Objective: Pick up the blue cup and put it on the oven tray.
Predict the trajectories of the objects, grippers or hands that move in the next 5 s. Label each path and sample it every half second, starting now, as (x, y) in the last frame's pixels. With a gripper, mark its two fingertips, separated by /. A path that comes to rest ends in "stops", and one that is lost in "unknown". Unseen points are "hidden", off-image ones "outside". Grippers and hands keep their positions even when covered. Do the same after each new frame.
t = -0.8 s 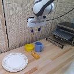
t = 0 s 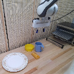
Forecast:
blue cup: (39, 47) (39, 47) (39, 47) (39, 47) (39, 47) (39, 47) (39, 43) (38, 36) (39, 29) (43, 26) (49, 25)
gripper: (43, 32)/(38, 32) (44, 35)/(38, 36) (45, 40)/(39, 41) (45, 45)/(40, 46) (44, 46)/(40, 47) (42, 46)/(41, 47) (42, 43)/(42, 43) (42, 36)/(41, 36) (43, 30)/(43, 30) (47, 26)/(46, 26) (53, 26)/(52, 26)

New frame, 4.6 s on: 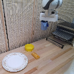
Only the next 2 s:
blue cup: (44, 25) (50, 25) (56, 26) (61, 28) (63, 31)
gripper: (48, 26)/(47, 26) (54, 26)/(54, 26) (60, 26)/(60, 26) (65, 29)/(65, 29) (67, 32)/(67, 32)

